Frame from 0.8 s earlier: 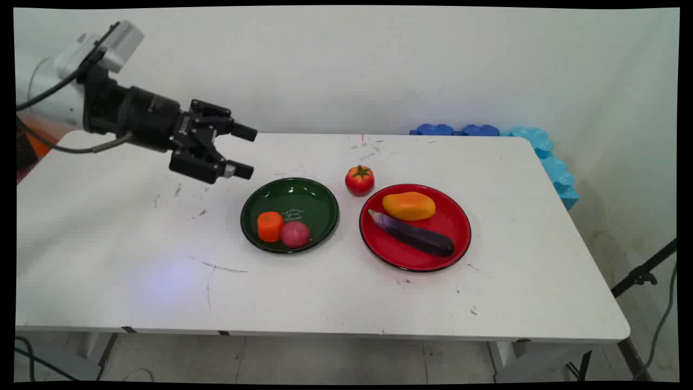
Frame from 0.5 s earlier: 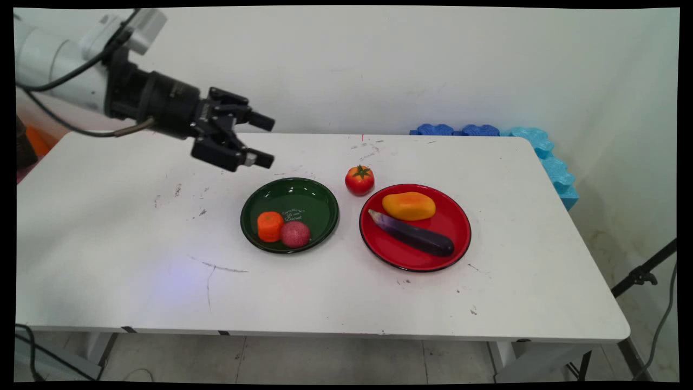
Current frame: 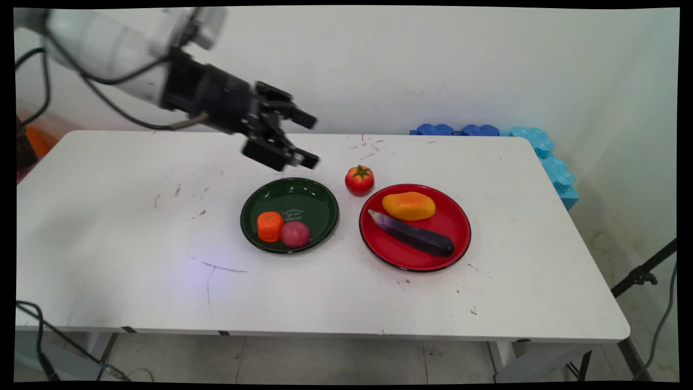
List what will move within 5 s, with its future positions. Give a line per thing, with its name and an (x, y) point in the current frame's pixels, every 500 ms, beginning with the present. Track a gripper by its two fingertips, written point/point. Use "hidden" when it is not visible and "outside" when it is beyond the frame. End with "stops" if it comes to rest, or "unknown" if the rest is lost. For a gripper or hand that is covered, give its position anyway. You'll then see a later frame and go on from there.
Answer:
purple eggplant: (414, 235) (414, 235) (414, 235) (414, 235) (414, 235) (414, 235) (414, 235) (416, 236) (415, 233) (412, 226) (408, 220)
black robot gripper: (317, 163)/(315, 122) (365, 186)/(365, 143) (393, 209)/(399, 168) (405, 226)/(417, 189) (418, 238)/(429, 204) (421, 247)/(436, 215) (420, 252)/(437, 219) (426, 250)/(437, 227) (428, 246)/(436, 227) (426, 239)/(434, 220) (424, 232)/(433, 213)

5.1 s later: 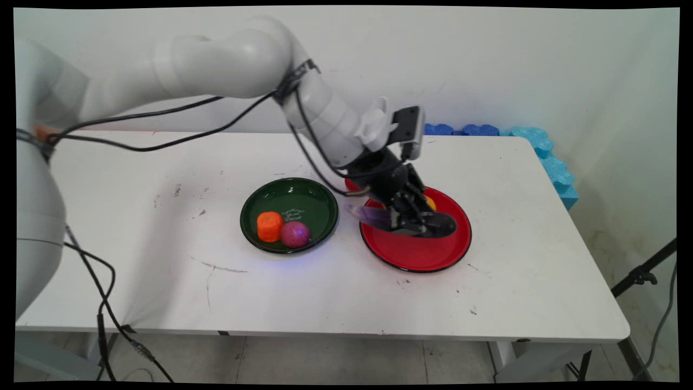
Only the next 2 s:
purple eggplant: (403, 221) (373, 235) (348, 256) (336, 279) (334, 291)
black robot gripper: (420, 233)/(429, 215) (394, 245)/(401, 225) (369, 265)/(376, 246) (357, 289)/(363, 268) (354, 302)/(361, 281)

